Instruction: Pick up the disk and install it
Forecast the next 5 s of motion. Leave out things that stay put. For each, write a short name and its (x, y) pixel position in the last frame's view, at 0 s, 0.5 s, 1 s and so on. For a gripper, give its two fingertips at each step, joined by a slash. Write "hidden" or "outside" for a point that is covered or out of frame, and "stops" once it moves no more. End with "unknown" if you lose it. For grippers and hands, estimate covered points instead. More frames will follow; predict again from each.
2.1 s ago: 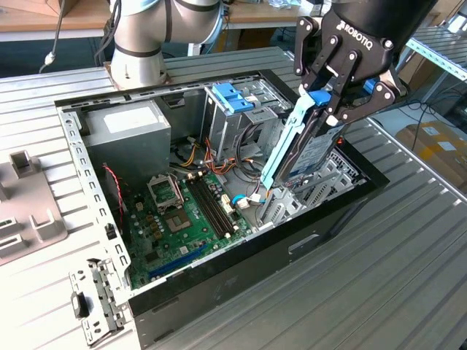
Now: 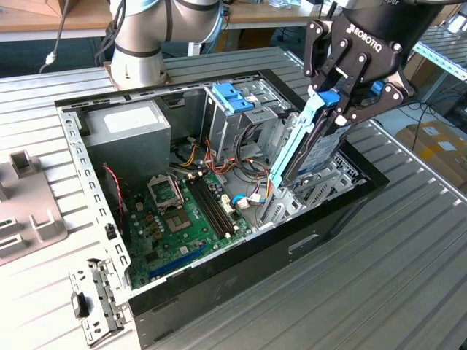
hard disk in blue caddy: (322, 136) (325, 136) (329, 136) (332, 136) (335, 136) (337, 137) (337, 139) (336, 138) (335, 138) stops
gripper: (315, 115)/(329, 130) (317, 115)/(331, 130) (321, 115)/(335, 129) (325, 116)/(339, 130) (328, 116)/(341, 130) (329, 117)/(343, 131) (329, 118)/(343, 132) (329, 118)/(342, 131) (327, 118)/(341, 132) stops

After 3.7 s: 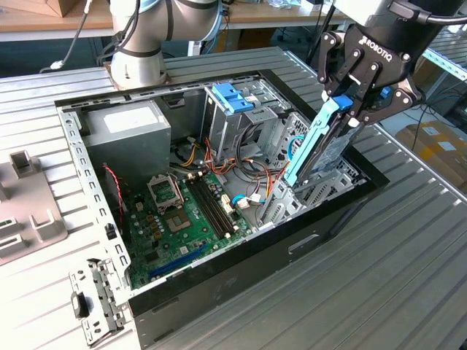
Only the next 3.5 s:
hard disk in blue caddy: (336, 137) (335, 138) (334, 140) (333, 141) (332, 143) stops
gripper: (328, 118)/(342, 131) (327, 119)/(340, 132) (326, 121)/(340, 134) (325, 122)/(339, 135) (324, 124)/(337, 138) (323, 127)/(336, 140) stops

